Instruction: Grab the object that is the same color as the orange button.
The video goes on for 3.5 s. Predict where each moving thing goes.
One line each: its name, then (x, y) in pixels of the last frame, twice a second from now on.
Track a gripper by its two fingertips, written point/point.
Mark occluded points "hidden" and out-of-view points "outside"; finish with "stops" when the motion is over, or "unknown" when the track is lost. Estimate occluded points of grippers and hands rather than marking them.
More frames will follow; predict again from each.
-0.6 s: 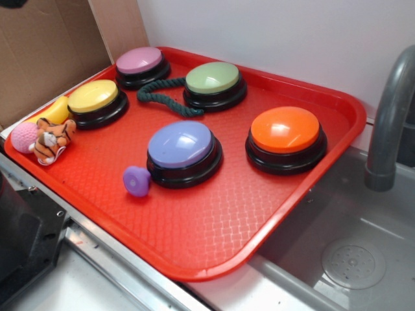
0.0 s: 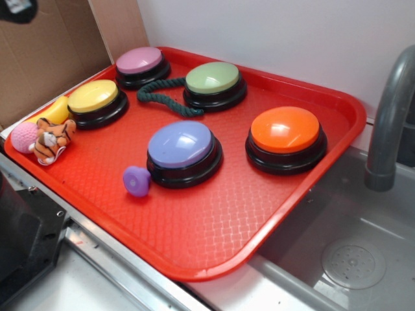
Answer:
orange plush tiger: (52, 139) (52, 139) (52, 139) (52, 139) (51, 138) (53, 130) (54, 121) (55, 113)
robot's right gripper: outside/(27, 14) outside/(49, 54) (4, 103)/(58, 95) (18, 127)/(68, 117) (21, 142)/(68, 132) (34, 148)/(78, 135) (42, 145)/(76, 135) (47, 124)/(78, 117)

